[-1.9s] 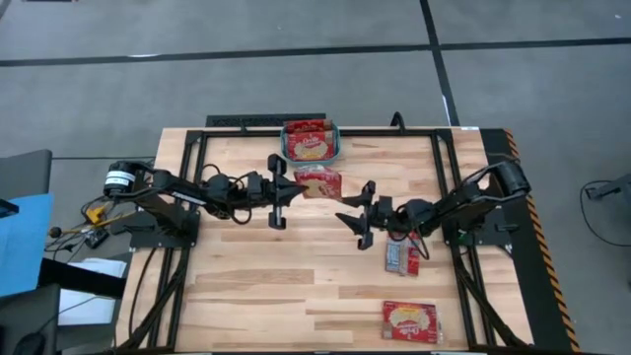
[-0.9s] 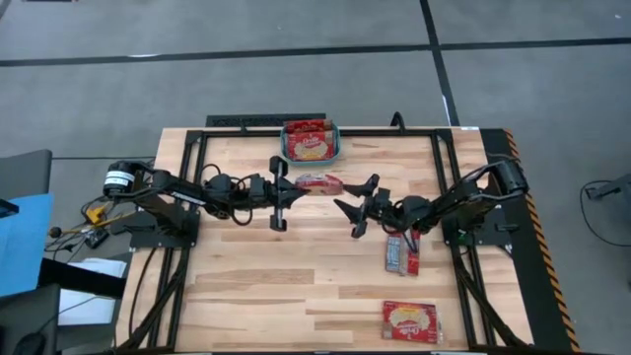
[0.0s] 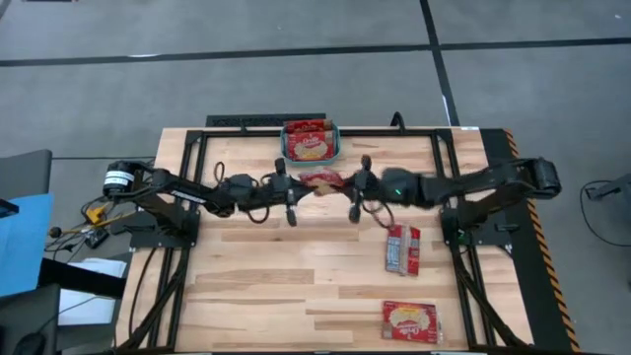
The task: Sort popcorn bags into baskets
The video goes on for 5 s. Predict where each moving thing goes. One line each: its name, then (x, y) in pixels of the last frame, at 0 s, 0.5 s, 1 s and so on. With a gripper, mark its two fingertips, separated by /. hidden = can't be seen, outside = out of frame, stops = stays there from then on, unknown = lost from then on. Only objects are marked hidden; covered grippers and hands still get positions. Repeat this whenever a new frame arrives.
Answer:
red popcorn bag: (322, 181) (312, 139) (310, 145) stops
robot's left gripper: (317, 187)/(317, 188) (298, 175)/(303, 182) (268, 162)/(275, 168) (259, 157)/(267, 163) (258, 158)/(265, 164) (257, 164)/(264, 170) (257, 184)/(264, 190) (287, 203)/(292, 211) (308, 203)/(311, 211) stops
robot's right gripper: (330, 182)/(331, 180) (331, 141)/(331, 140) (319, 140)/(319, 138) (320, 151)/(320, 149) (317, 153)/(317, 142) (325, 135)/(327, 126) (338, 174)/(340, 169) (369, 224)/(370, 218) (384, 258)/(386, 246) (392, 272)/(395, 261) (392, 263)/(392, 262)

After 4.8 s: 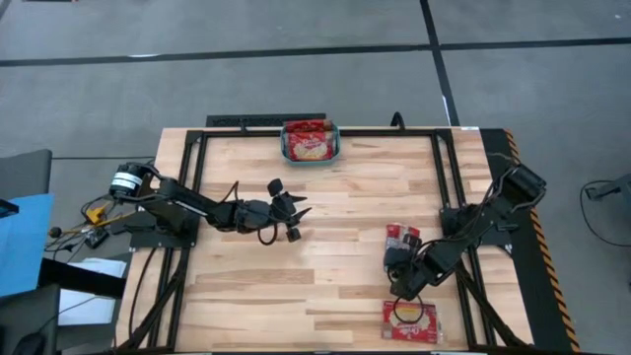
red popcorn bag: (401, 248) (375, 252) (367, 256) (357, 249) (346, 242) (342, 232) (332, 214) (315, 197) (320, 199) (326, 202) (333, 211)
robot's left gripper: (308, 198)/(312, 207) (312, 201)/(315, 210) (322, 225)/(321, 235) (329, 228)/(325, 246) (335, 219)/(333, 237) (338, 234)/(338, 235) (329, 212)/(329, 212) (318, 200)/(318, 201) (323, 204)/(323, 205) (325, 201)/(326, 211) (338, 207)/(336, 219)
robot's right gripper: (392, 269)/(394, 261) (376, 262)/(376, 262) (368, 251)/(368, 251) (348, 243)/(348, 243) (344, 238)/(344, 237) (340, 221)/(340, 217) (358, 209)/(360, 198) (345, 211)/(347, 198) (324, 212)/(325, 208) (350, 212)/(350, 212) (364, 222)/(364, 222)

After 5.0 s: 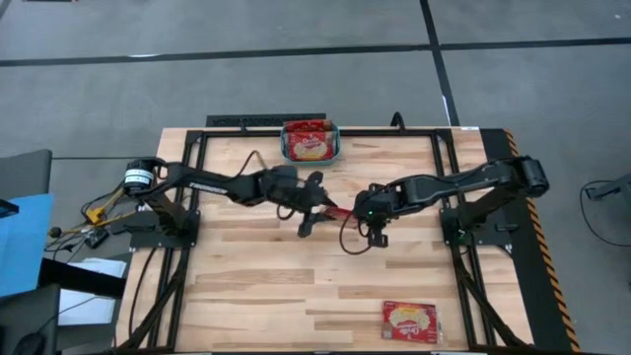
red popcorn bag: (333, 212) (334, 203) (327, 156) (313, 145) (309, 141) stops
robot's left gripper: (339, 208)/(337, 219) (336, 206)/(336, 206) (323, 152)/(323, 152) (304, 137)/(304, 137) (297, 145)/(297, 145) (301, 146)/(301, 148) (295, 143)/(297, 149) (289, 129)/(293, 138) (291, 137)/(294, 146) (315, 194)/(315, 205) (322, 204)/(323, 216)
robot's right gripper: (364, 223)/(364, 222) (363, 210)/(364, 205) (373, 203)/(379, 193) (379, 206)/(384, 200) (367, 203)/(373, 196) (364, 204)/(369, 197) (364, 204)/(369, 197) (365, 210)/(370, 202) (378, 239)/(381, 232) (399, 297)/(401, 289) (395, 308)/(396, 301)

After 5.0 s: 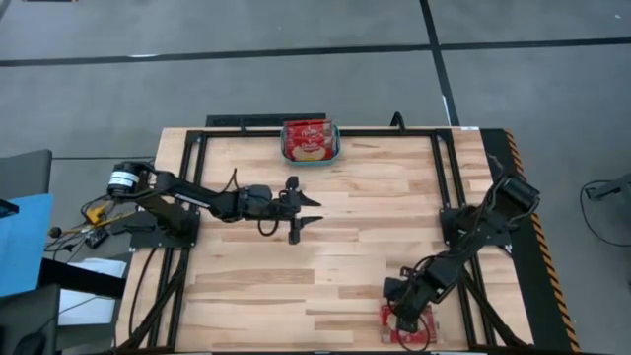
red popcorn bag: (408, 323) (390, 294) (372, 265) (365, 253) (362, 254) (358, 241) (356, 241) (355, 251) (350, 253) (351, 241) (358, 211)
robot's left gripper: (323, 204)/(323, 216) (321, 202)/(323, 214) (320, 202)/(321, 214) (318, 204)/(319, 215) (316, 203)/(318, 214) (320, 205)/(321, 216) (317, 206)/(318, 217) (308, 204)/(310, 214) (305, 203)/(308, 212) (307, 201)/(311, 211) (318, 198)/(320, 208)
robot's right gripper: (396, 309)/(397, 301) (390, 250)/(391, 249) (389, 237)/(393, 232) (379, 244)/(387, 235) (382, 241)/(383, 241) (368, 216)/(368, 216) (368, 233)/(368, 233) (371, 233)/(379, 223) (364, 241)/(369, 232) (365, 225)/(366, 225) (372, 203)/(372, 203)

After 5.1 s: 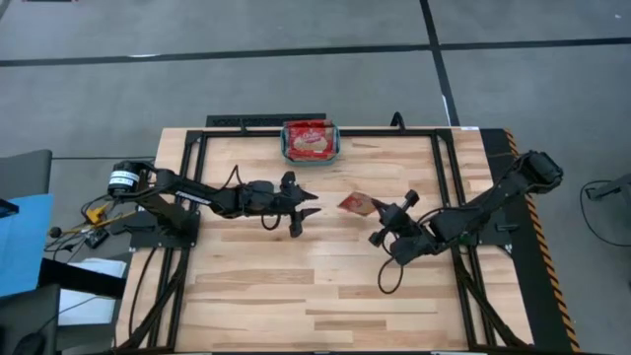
red popcorn bag: (360, 204) (350, 204) (345, 200) (339, 191) (333, 180) (307, 161) (312, 163) (311, 147) (310, 145) stops
robot's left gripper: (319, 197)/(321, 208) (324, 191)/(324, 211) (322, 185)/(324, 203) (333, 196)/(333, 204) (321, 183)/(321, 184) (291, 161)/(291, 162) (296, 159)/(296, 160) (297, 144)/(297, 145) (291, 146)/(291, 147) (295, 150)/(295, 152) (291, 151)/(291, 152)
robot's right gripper: (372, 200)/(372, 200) (365, 194)/(365, 194) (362, 189)/(362, 189) (357, 182)/(357, 181) (356, 188)/(359, 185) stops

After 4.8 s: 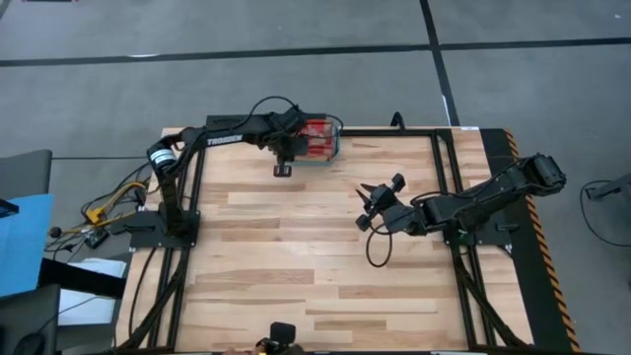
robot's left gripper: (294, 154)/(294, 155) (294, 152)/(294, 153) (291, 145)/(291, 149) (293, 147)/(293, 150) (292, 143)/(292, 147) (292, 146)/(292, 150) (292, 147)/(292, 150) (285, 144)/(286, 148) (281, 142)/(281, 145) (282, 142)/(282, 146) (286, 174)/(286, 178)
robot's right gripper: (356, 189)/(361, 183) (355, 187)/(360, 181) (352, 187)/(357, 182) (352, 186)/(357, 180) (351, 182)/(356, 177) (324, 146)/(327, 142) (315, 145)/(317, 143) (315, 145)/(317, 143) (310, 146)/(313, 142) (325, 157)/(328, 150) (339, 194)/(339, 188)

